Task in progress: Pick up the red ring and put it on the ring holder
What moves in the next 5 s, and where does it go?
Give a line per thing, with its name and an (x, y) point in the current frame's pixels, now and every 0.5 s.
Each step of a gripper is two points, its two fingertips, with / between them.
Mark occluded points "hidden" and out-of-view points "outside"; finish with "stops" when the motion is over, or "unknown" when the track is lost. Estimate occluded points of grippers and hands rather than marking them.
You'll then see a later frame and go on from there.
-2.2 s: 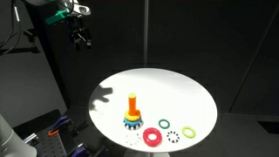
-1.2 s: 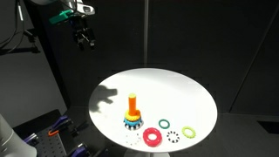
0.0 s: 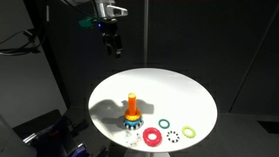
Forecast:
gripper: (118, 59)/(110, 56) (129, 73)/(120, 68) (134, 80)/(125, 74) (134, 80)/(125, 74) (139, 85)/(130, 78) (147, 98)/(139, 88) (153, 115)/(145, 103) (154, 118)/(147, 106) (155, 123)/(147, 110) (159, 133)/(149, 120) (159, 142)/(149, 127)

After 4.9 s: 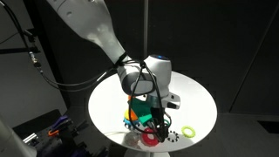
red ring: (152, 137) (152, 137) (152, 137) (151, 137) (152, 132) (154, 121) (155, 111) (152, 95) (145, 86) (139, 84) (134, 89)
gripper: (159, 141)/(149, 127) (162, 146)/(151, 131) (163, 149)/(153, 134) (163, 151)/(153, 136) (162, 149)/(156, 141) (163, 137)/(160, 133) (162, 119)/(158, 115) (158, 100)/(154, 97) (151, 86)/(148, 84) (143, 88)/(139, 85) (137, 94)/(134, 92)

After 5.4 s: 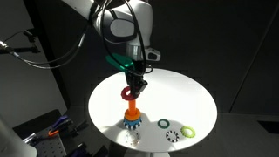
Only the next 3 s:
red ring: (130, 93) (131, 95) (131, 94) (131, 93) (132, 96) (132, 104) (133, 110)
gripper: (135, 98)/(132, 95) (136, 99)/(133, 97) (136, 99)/(133, 96) (135, 97)/(132, 95) (138, 97)/(135, 95) (140, 100)/(133, 94) (145, 98)/(134, 90)

